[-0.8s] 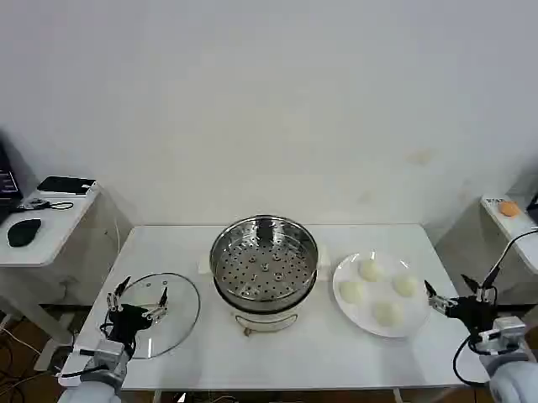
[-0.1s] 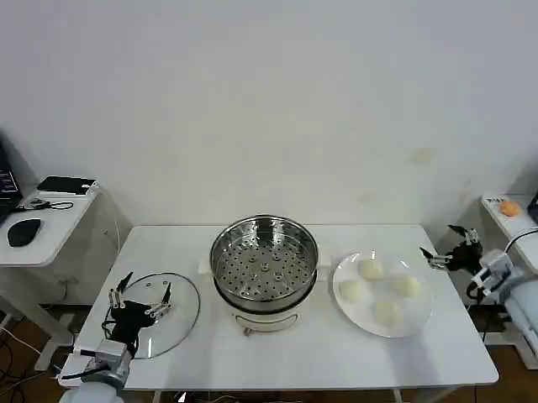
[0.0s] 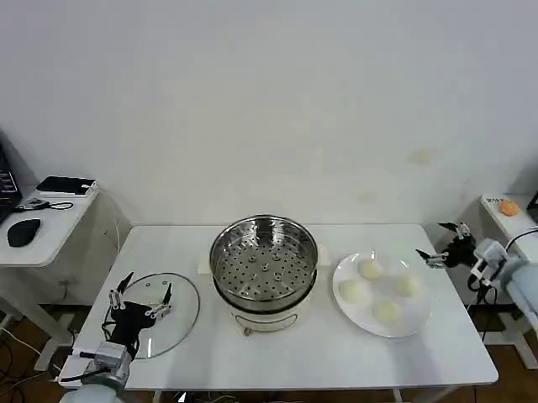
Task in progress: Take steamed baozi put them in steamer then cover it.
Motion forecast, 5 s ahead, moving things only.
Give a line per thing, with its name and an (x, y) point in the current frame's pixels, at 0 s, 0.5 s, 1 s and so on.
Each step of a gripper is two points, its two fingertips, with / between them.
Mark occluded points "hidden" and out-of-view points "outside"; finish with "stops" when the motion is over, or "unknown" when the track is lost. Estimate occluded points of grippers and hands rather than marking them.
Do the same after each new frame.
white steamed baozi: (370, 269) (370, 269) (370, 269) (370, 269) (370, 269) (370, 269) (370, 269) (357, 252) (337, 222) (308, 203) (287, 208)
robot's left gripper: (135, 277)/(168, 285) (127, 279)/(162, 287) (113, 280)/(149, 285) (112, 281)/(148, 286) (113, 280)/(149, 285) (114, 280)/(149, 285) (114, 282)/(150, 287) (117, 283)/(152, 289) (116, 280)/(152, 286) (114, 285)/(150, 290) (114, 289)/(150, 295)
robot's right gripper: (417, 253)/(434, 230) (396, 258)/(399, 232) (383, 271)/(379, 246) (380, 281)/(374, 258) (378, 286)/(373, 262) (377, 288)/(373, 265) (377, 286)/(374, 268) (381, 279)/(378, 260) (356, 233)/(352, 215) (310, 216)/(298, 198) (284, 236)/(264, 225)

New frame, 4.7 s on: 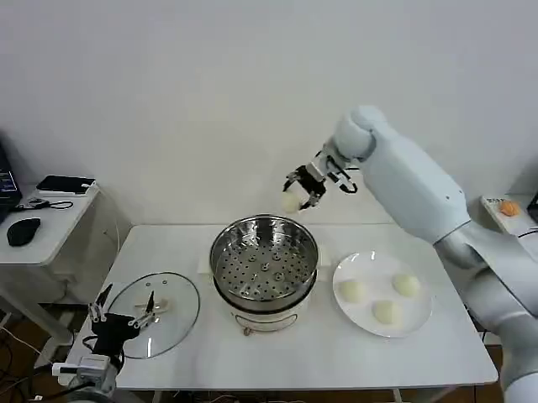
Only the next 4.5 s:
white steamed baozi: (293, 201) (284, 212) (276, 222) (267, 233) (259, 243) stops
robot's left gripper: (113, 287)/(149, 293) (112, 291)/(148, 296) (113, 294)/(149, 299) (115, 296)/(150, 301) (115, 298)/(150, 303) (116, 298)/(151, 303) (119, 294)/(153, 300) (129, 281)/(163, 288) (132, 284)/(166, 292) (134, 292)/(167, 301)
robot's right gripper: (298, 221)/(281, 205) (283, 244)/(262, 236) (281, 249)/(260, 244) (279, 250)/(258, 246) (275, 253)/(254, 248) (277, 251)/(252, 244) (274, 232)/(250, 218) (316, 221)/(302, 194) (375, 254)/(367, 226) (379, 298)/(374, 271)

